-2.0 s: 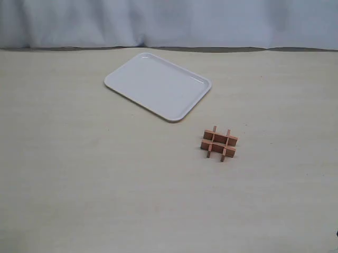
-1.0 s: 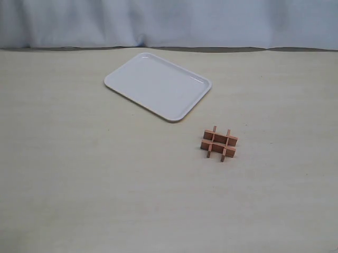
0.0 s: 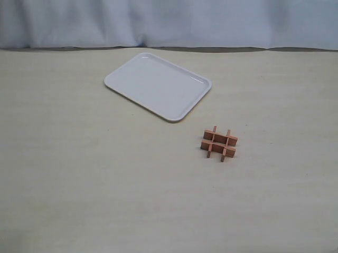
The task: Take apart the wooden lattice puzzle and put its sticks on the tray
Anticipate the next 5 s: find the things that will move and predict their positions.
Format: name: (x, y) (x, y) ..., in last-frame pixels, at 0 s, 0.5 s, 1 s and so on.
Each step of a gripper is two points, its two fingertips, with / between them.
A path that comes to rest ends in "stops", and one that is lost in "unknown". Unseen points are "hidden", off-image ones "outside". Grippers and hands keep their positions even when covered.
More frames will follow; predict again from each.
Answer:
notched wooden stick: (221, 138) (221, 138) (221, 138) (221, 138) (221, 138) (221, 138) (220, 136) (219, 122) (207, 107) (196, 79) (174, 69)
robot's right gripper: outside (247, 68)/(249, 66) (239, 123)/(240, 121) (242, 123)/(244, 118) (238, 142)/(240, 130) (237, 148)/(238, 136) (238, 143)/(238, 140) (240, 128)/(240, 126) (224, 118)/(225, 115) (206, 94)/(208, 92) (187, 84)/(189, 83)

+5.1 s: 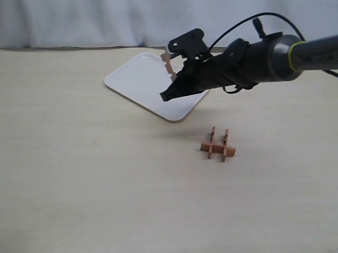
notched wooden stick: (170, 67) (158, 70) (153, 79) (149, 97) stops
notched wooden stick: (218, 149) (217, 149) (217, 149) (217, 149) (217, 149) (217, 149) (217, 149) (217, 149) (217, 141) (215, 122) (186, 88)
robot's right gripper: (176, 85)/(178, 84) (163, 84)/(166, 83) (161, 80)/(170, 75) (149, 76)/(163, 64) (234, 121)/(239, 102) (251, 155)/(251, 134) (237, 161)/(237, 141) (236, 165)/(236, 147) (235, 153)/(236, 150) (235, 133)/(235, 130) (196, 99)/(198, 96)

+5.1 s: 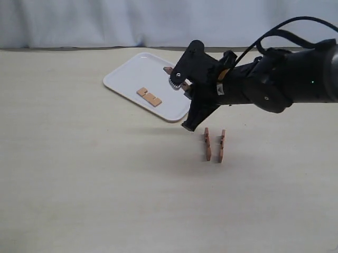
notched wooden stick: (178, 80) (172, 51) (154, 64) (134, 82) (131, 81) stops
notched wooden stick: (222, 146) (222, 146) (222, 146) (222, 146) (222, 146) (222, 146) (222, 146) (222, 146) (222, 146) (228, 149) (231, 152)
robot's right gripper: (188, 95)/(189, 92) (173, 66)/(175, 64) (151, 64)/(156, 62) (137, 80)/(161, 69) (147, 83)/(170, 69) (193, 104)/(214, 85) (234, 115)/(263, 108) (219, 125)/(245, 121) (223, 131)/(248, 128) (229, 140)/(244, 138) (237, 134)/(247, 132)

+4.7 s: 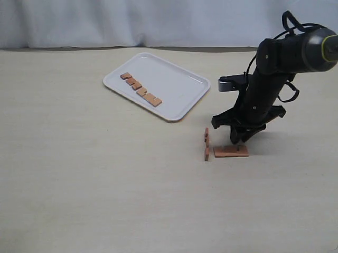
notched wooden stick: (231, 152) (231, 152) (231, 152) (231, 152) (232, 156) (228, 150) (210, 115) (192, 80) (175, 47) (170, 65) (171, 84)
robot's right gripper: (233, 142)/(243, 140) (239, 136)/(247, 131) (231, 156)/(232, 146) (226, 165)/(228, 144) (227, 163)/(229, 152) (231, 161)/(232, 149) (230, 123)/(235, 112) (188, 78)/(198, 71) (166, 51)/(176, 46) (162, 52)/(175, 47) (143, 72)/(164, 62)

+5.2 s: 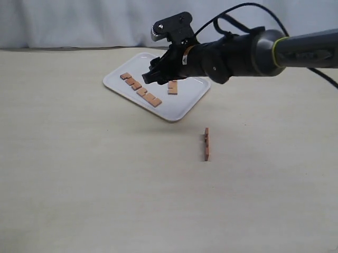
notched wooden stick: (206, 144) (206, 144) (208, 144) (209, 145) (210, 145) (210, 127) (183, 92) (161, 73) (150, 72) (150, 83) (149, 85)
robot's right gripper: (152, 71)/(174, 61) (193, 79)/(217, 65) (203, 104)/(228, 91) (198, 137)/(222, 127) (205, 142)/(208, 141) (210, 126)/(212, 125) (177, 88)/(180, 88) (156, 70)/(158, 69) (146, 69)/(149, 68) (142, 75)/(162, 70) (157, 83)/(168, 80)

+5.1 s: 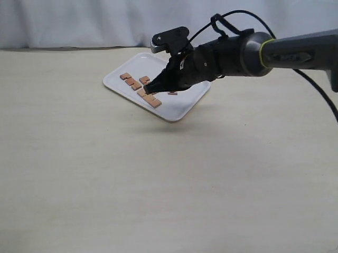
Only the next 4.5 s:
robot's right gripper: (164, 85)/(168, 84) (209, 110)/(211, 109) (283, 91)/(286, 91) (316, 57)/(319, 57) (321, 44)/(324, 44) (329, 36)/(332, 35) outside outside outside outside

